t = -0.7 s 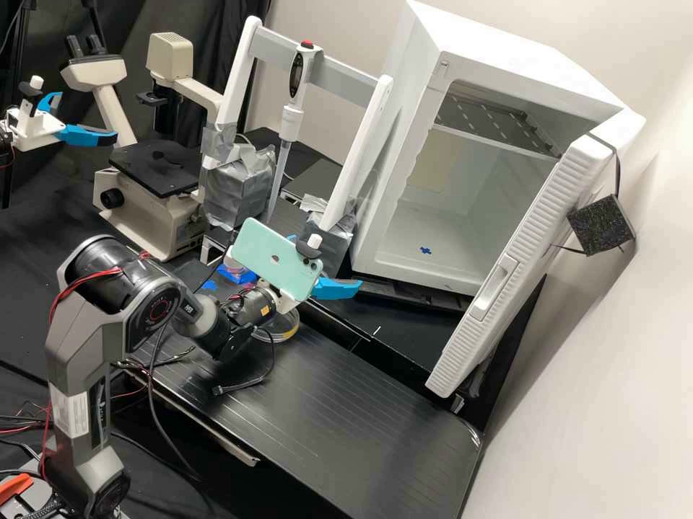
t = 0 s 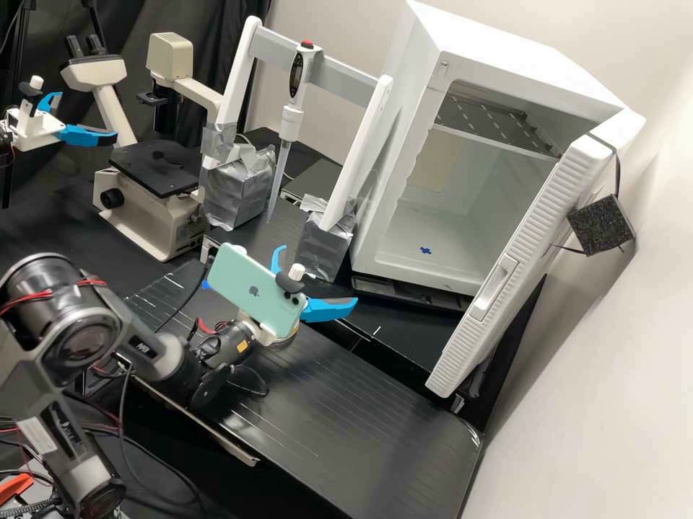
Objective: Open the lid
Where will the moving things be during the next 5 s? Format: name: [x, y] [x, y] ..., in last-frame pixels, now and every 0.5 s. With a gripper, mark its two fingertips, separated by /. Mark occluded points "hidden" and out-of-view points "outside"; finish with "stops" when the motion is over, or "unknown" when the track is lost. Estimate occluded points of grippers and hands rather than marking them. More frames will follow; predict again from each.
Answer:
clear petri dish lid: [272, 318] [272, 318] [272, 318] [272, 318] [272, 318] [271, 317] [271, 316] [273, 312] [298, 319] [338, 345] [348, 357]
robot's right gripper: [353, 299]/[303, 260] [324, 322]/[269, 284] [312, 321]/[256, 287] [311, 326]/[255, 292] [303, 319]/[264, 296] [304, 321]/[265, 298] [306, 322]/[267, 299] [306, 317]/[267, 293] [326, 329]/[288, 298] [378, 371]/[346, 331] [379, 380]/[347, 343]

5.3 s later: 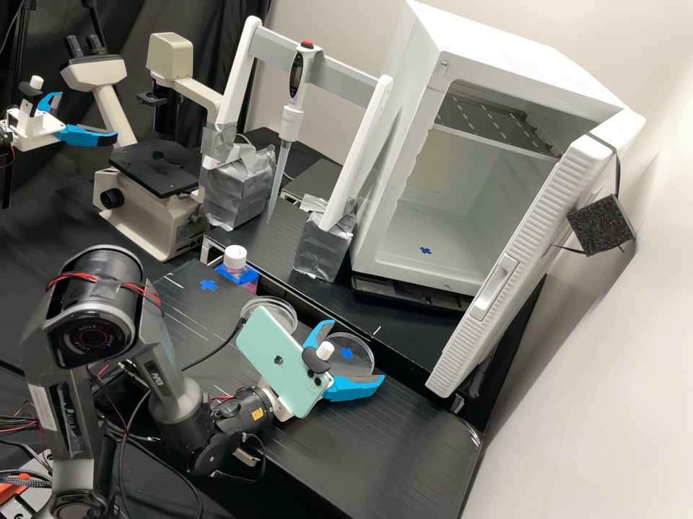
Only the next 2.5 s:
clear petri dish lid: [345, 357] [337, 355] [333, 353] stops
robot's right gripper: [374, 380]/[343, 343] [367, 374]/[334, 338] [370, 379]/[323, 329] [369, 371]/[321, 322] [373, 355]/[325, 302] [329, 287]/[272, 242]

